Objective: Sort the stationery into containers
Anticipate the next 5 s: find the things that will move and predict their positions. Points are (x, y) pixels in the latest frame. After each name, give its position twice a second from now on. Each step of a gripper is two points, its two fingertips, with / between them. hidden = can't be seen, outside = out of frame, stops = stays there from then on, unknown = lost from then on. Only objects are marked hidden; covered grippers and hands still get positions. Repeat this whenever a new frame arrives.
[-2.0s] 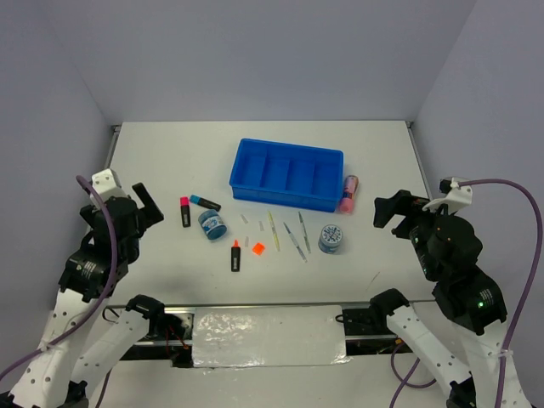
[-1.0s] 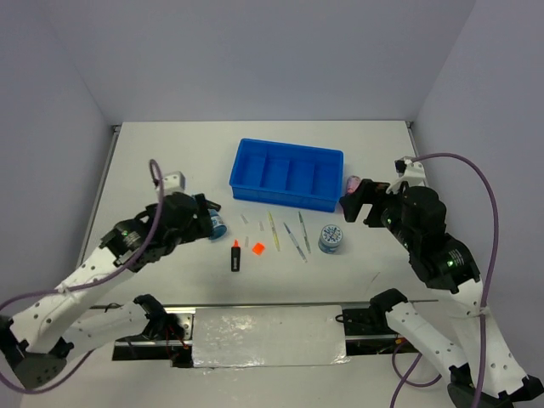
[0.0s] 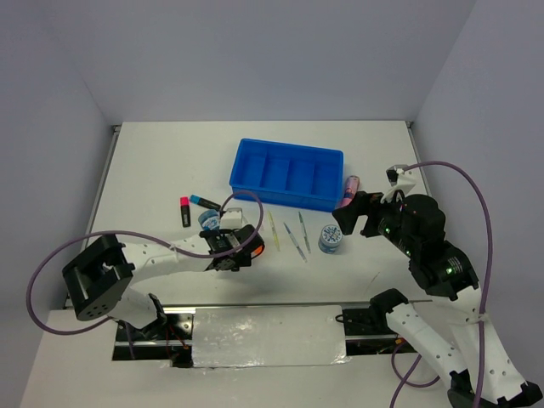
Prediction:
orange highlighter with black body: (235, 256) (235, 256) (233, 255) (224, 246) (208, 236) (203, 233) (196, 232) (196, 232) (196, 232) (207, 237) (248, 253)
orange highlighter cap: (258, 248) (258, 248) (258, 248) (258, 248) (258, 248) (258, 248) (258, 248) (258, 248) hidden hidden (293, 197)
robot's left gripper: (221, 257)/(242, 257) (228, 258)/(242, 257) (227, 262)/(236, 261) (220, 253)/(229, 253) (202, 233)/(212, 236) (203, 236)/(212, 240) (194, 234)/(203, 238) (192, 235)/(201, 239) (193, 235)/(202, 239) (199, 236)/(208, 240) (252, 253)/(257, 259)
robot's right gripper: (334, 210)/(361, 208) (331, 212)/(358, 209) (329, 212)/(355, 209) (290, 220)/(311, 215) (255, 254)/(272, 244) (247, 232)/(269, 231) (257, 239)/(271, 245) (257, 244)/(270, 251) (261, 246)/(268, 250) (264, 236)/(271, 240) (285, 199)/(293, 202)

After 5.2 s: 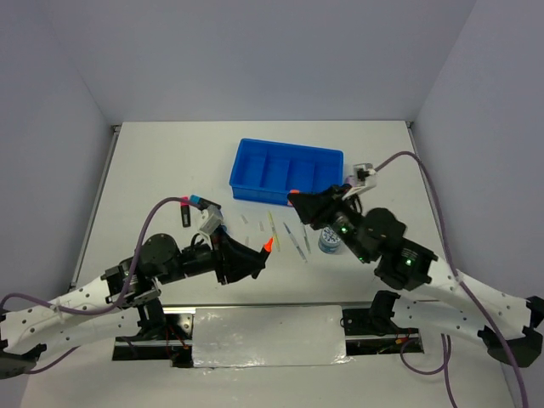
orange highlighter with black body: (263, 258) (274, 258) (272, 257) (271, 256) (272, 253) (271, 251) (269, 249) (267, 248) (266, 245) (264, 241) (262, 237)
orange highlighter cap: (293, 197) (299, 207) (285, 215) (276, 221) (276, 222) (275, 224) (273, 225) (271, 226) (269, 225) (267, 223) (264, 220)
robot's left gripper: (262, 256)/(265, 263) (277, 256)/(276, 264) (273, 254)/(271, 264) (274, 252)/(273, 262) (272, 247)/(272, 257) (272, 246)/(272, 255) (270, 243)/(270, 252) (268, 242)/(269, 251) (266, 239)/(268, 248) (265, 236)/(267, 245) (262, 233)/(265, 242)
robot's right gripper: (290, 193)/(296, 193) (293, 206)/(295, 199) (282, 218)/(282, 209) (275, 219)/(275, 211) (276, 222)/(275, 214) (272, 222)/(272, 215) (270, 227)/(270, 219) (269, 227)/(268, 219) (267, 226)/(266, 217) (264, 232)/(265, 216) (262, 232)/(268, 211)

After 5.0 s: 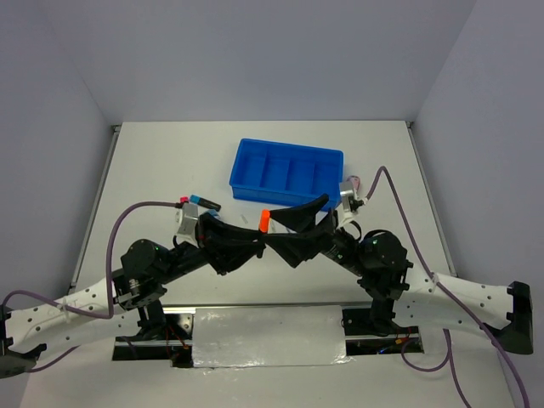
orange highlighter with black body: (263, 238) (260, 227) (259, 221) (259, 218) (259, 214) (261, 231) (263, 255) (260, 258) (257, 256) (258, 248) (270, 252)
orange highlighter cap: (264, 221) (263, 209) (263, 203) (263, 200) (263, 196) (264, 215) (264, 241) (259, 243) (257, 242) (258, 235) (271, 241)
robot's left gripper: (262, 234)/(265, 243) (257, 221)/(262, 230) (256, 216)/(262, 224) (256, 214)/(263, 222) (252, 209)/(270, 233) (263, 234)/(266, 271) (275, 246)/(274, 277) (274, 258)/(273, 268) (273, 259)/(272, 267) (271, 250)/(272, 257) (280, 256)/(280, 263)
robot's right gripper: (262, 234)/(268, 212) (255, 218)/(270, 206) (250, 214)/(261, 208) (252, 211)/(257, 208) (251, 208)/(256, 204) (256, 229)/(259, 222) (254, 255)/(254, 246) (252, 257)/(252, 249) (249, 258)/(249, 248) (258, 268)/(263, 228) (283, 242)/(294, 205)

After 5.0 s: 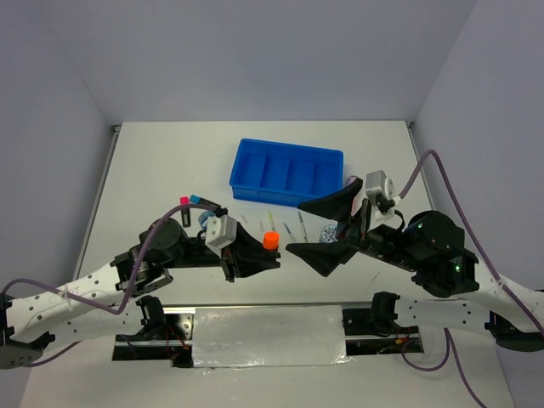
orange highlighter with black body: (270, 252) hidden hidden hidden (274, 254) (270, 254) (266, 255) (263, 251) (259, 248) (257, 242) (257, 231)
orange highlighter cap: (271, 241) (276, 243) (277, 243) hidden (276, 241) (273, 242) (268, 243) (266, 239) (261, 237) (258, 231) (258, 220)
robot's left gripper: (280, 256)/(281, 263) (284, 260)/(284, 267) (283, 260)/(284, 266) (283, 258)/(284, 265) (283, 259)/(283, 265) (280, 259)/(279, 265) (273, 261)/(272, 267) (269, 254)/(268, 260) (266, 253)/(266, 258) (261, 253)/(261, 258) (261, 235)/(261, 241)
robot's right gripper: (283, 242)/(294, 205) (252, 236)/(261, 212) (254, 240)/(261, 217) (256, 232)/(258, 227) (256, 230)/(257, 225) (253, 236)/(253, 231) (248, 241)/(248, 235) (247, 233)/(247, 228) (239, 231)/(238, 227) (237, 234)/(236, 230) (242, 231)/(244, 221)

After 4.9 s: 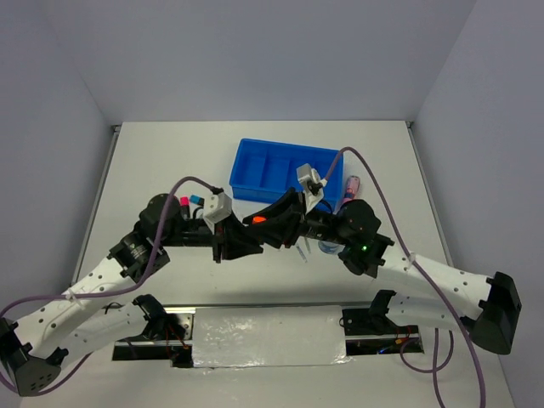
orange highlighter with black body: (258, 233) (255, 209) (276, 144) hidden hidden hidden (253, 176) stops
orange highlighter cap: (259, 223) (255, 197) (279, 129) hidden hidden hidden (253, 168) stops
robot's left gripper: (263, 242)/(263, 247) (263, 217)/(264, 222) (276, 148)/(280, 150) (274, 167)/(278, 169) (251, 168)/(255, 169) (242, 167)/(260, 171) (195, 133)/(225, 130) (143, 205)/(167, 193) (169, 210)/(190, 201) (173, 217)/(191, 209) (172, 219)/(189, 212)
robot's right gripper: (242, 229)/(242, 221) (260, 214)/(272, 199) (328, 190)/(352, 187) (341, 207)/(366, 205) (338, 214)/(363, 211) (335, 216)/(360, 212) (324, 205)/(352, 198) (304, 215)/(331, 206) (302, 222)/(328, 212) stops

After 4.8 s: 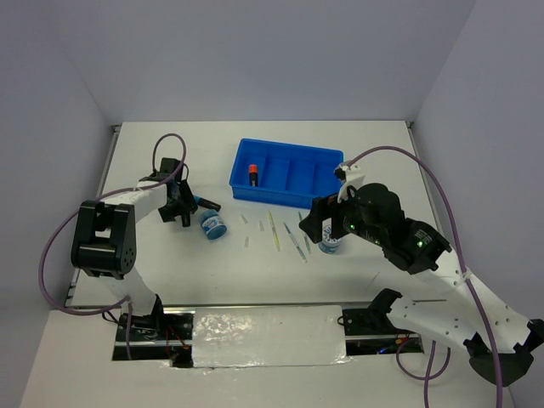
pink-capped black highlighter: (185, 212) (180, 213) (184, 190) (226, 147) (249, 149) (256, 164) (258, 167) stops
blue-capped black highlighter: (205, 203) (205, 203) (205, 203) (205, 203) (205, 203) (205, 203) (205, 203) (205, 203) (205, 203) (204, 203) (214, 161)
robot's left gripper: (173, 219)/(191, 212) (172, 219)/(184, 214) (170, 220)/(178, 216) (226, 129)/(235, 129) (244, 152)/(252, 153) (236, 149)/(260, 152) (174, 172)/(195, 153) (186, 207)/(199, 187) (193, 208)/(204, 190) (192, 207)/(198, 198) (185, 182)/(190, 175)
robot's right gripper: (301, 223)/(327, 212) (302, 223)/(328, 212) (304, 223)/(330, 211) (310, 217)/(337, 207) (312, 218)/(339, 208) (308, 220)/(335, 209) (306, 219)/(332, 208) (306, 225)/(331, 212) stops

